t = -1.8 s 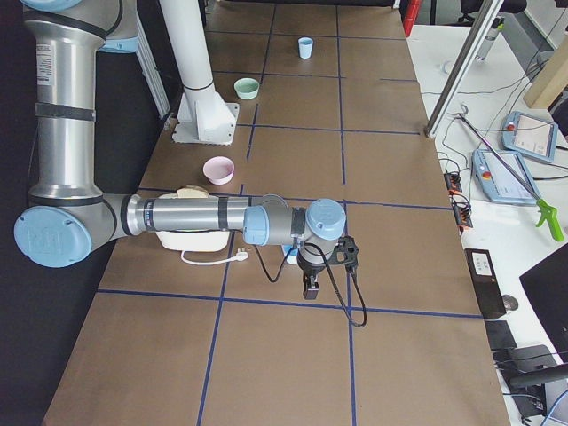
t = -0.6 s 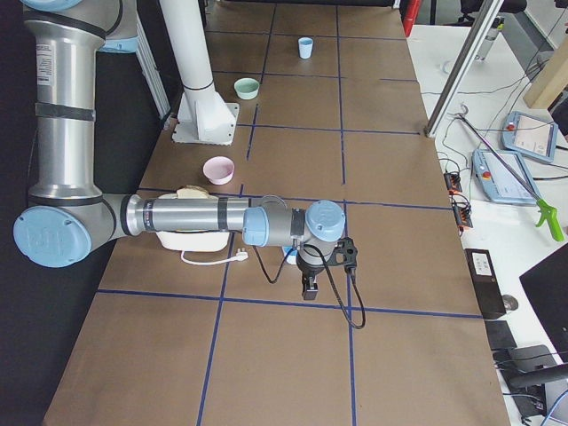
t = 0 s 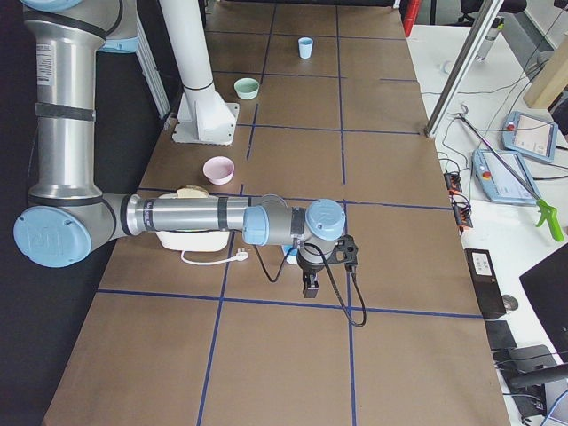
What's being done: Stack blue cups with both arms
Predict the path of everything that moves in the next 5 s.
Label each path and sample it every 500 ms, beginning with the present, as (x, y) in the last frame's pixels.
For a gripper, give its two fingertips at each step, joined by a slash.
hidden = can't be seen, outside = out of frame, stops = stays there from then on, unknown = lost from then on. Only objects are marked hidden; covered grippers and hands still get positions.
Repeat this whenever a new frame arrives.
light blue cup: (305, 48) (305, 48) (305, 48) (305, 48) (305, 48) (305, 48) (306, 67) (306, 94) (306, 117) stops
robot's left gripper: outside/(311, 2) (305, 18)/(304, 25) (301, 30)/(300, 38) (301, 34)/(300, 43) (303, 38)/(302, 46) (303, 45)/(302, 48) (310, 60)/(310, 60) (307, 98)/(307, 98) (302, 116)/(302, 116) (301, 118)/(301, 118) (302, 112)/(304, 117)

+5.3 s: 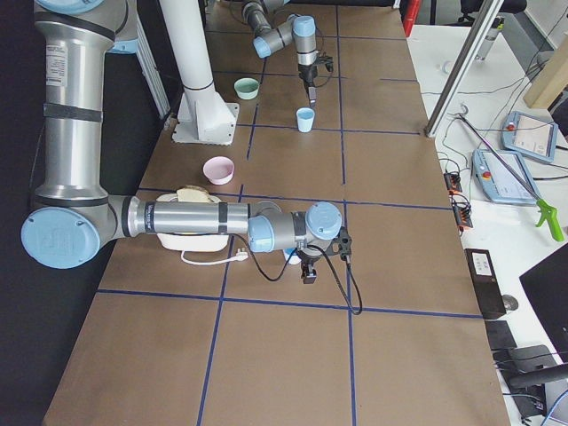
light blue cup: (292, 251) (292, 251) (292, 251) (292, 251) (295, 233) (303, 184) (311, 135) (316, 102) (312, 103) (309, 104) (306, 106)
robot's left gripper: (306, 101)/(310, 109) (308, 96)/(312, 105) (309, 94)/(313, 103) (310, 89)/(313, 97) (312, 77)/(316, 83) (315, 56)/(319, 61) (317, 48)/(320, 53) stops
robot's right gripper: (301, 248)/(305, 277) (297, 252)/(299, 278) (294, 254)/(296, 280) (292, 256)/(294, 268) (303, 229)/(303, 230) (318, 161)/(318, 161) (318, 116)/(318, 116) (313, 110)/(313, 110) (310, 112)/(310, 112) (308, 112)/(308, 113) (304, 113)/(304, 114)

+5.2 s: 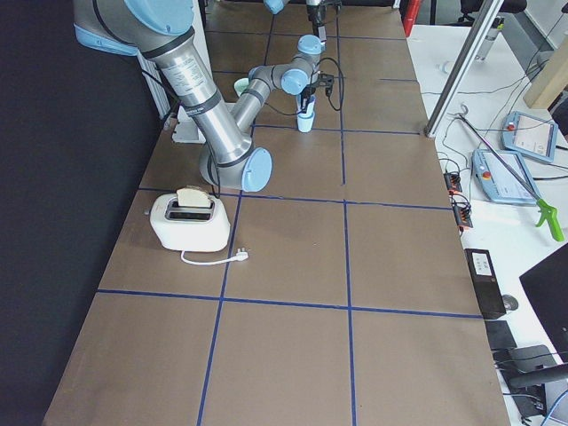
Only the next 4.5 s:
robot's left gripper: (316, 48)/(320, 53) (316, 48)/(320, 54) (317, 42)/(318, 49) (328, 13)/(325, 21) outside/(328, 3) outside outside outside outside/(317, 0) outside
robot's right gripper: (304, 113)/(304, 113) (305, 107)/(304, 115) (316, 114)/(314, 132) (328, 164)/(331, 186) (331, 228)/(339, 254) (329, 255)/(337, 285) (330, 256)/(337, 286) (332, 255)/(339, 284) (329, 257)/(336, 287) (328, 260)/(334, 289)

